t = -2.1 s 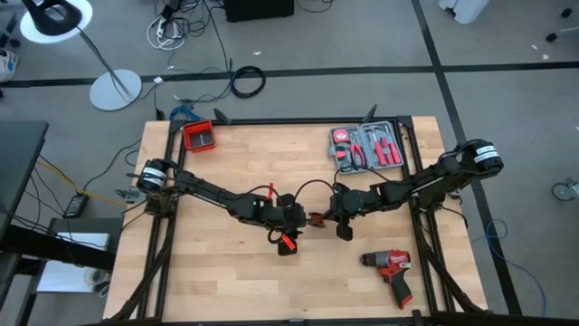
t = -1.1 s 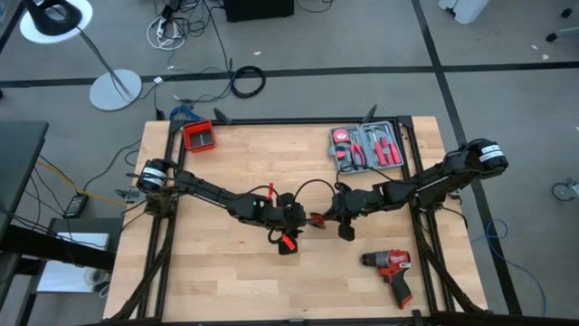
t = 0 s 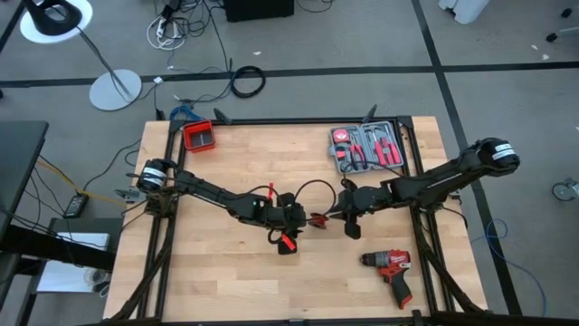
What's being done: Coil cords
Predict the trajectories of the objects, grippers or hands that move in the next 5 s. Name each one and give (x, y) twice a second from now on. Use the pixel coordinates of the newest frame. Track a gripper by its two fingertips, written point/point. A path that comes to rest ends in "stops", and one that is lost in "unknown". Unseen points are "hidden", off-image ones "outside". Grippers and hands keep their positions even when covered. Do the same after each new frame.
robot's left gripper: (302, 223)/(302, 231) (303, 221)/(302, 230) (295, 208)/(294, 218) (273, 207)/(271, 217) (254, 187)/(255, 196) (245, 165)/(249, 172) (244, 165)/(248, 172) (235, 164)/(239, 170) (231, 165)/(234, 171) (225, 162)/(228, 167) (223, 165)/(226, 172)
robot's right gripper: (330, 217)/(330, 213) (341, 213)/(341, 209) (369, 207)/(367, 202) (388, 203)/(385, 198) (375, 199)/(373, 194) (368, 192)/(367, 187) (366, 193)/(365, 189) (364, 192)/(364, 188) (365, 191)/(364, 187) (367, 190)/(366, 186) (363, 198)/(362, 193)

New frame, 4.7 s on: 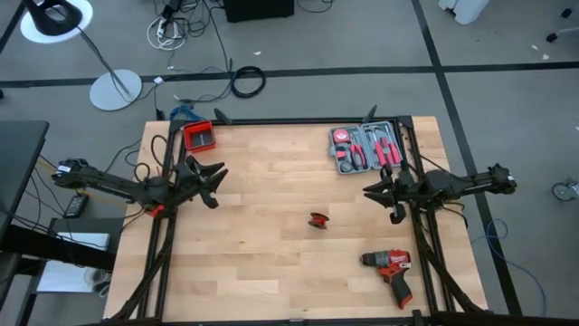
robot's right gripper: (364, 193)/(363, 189) (363, 198)/(362, 194) (362, 198)/(362, 193) (360, 181)/(360, 177) (360, 176)/(361, 172) stops

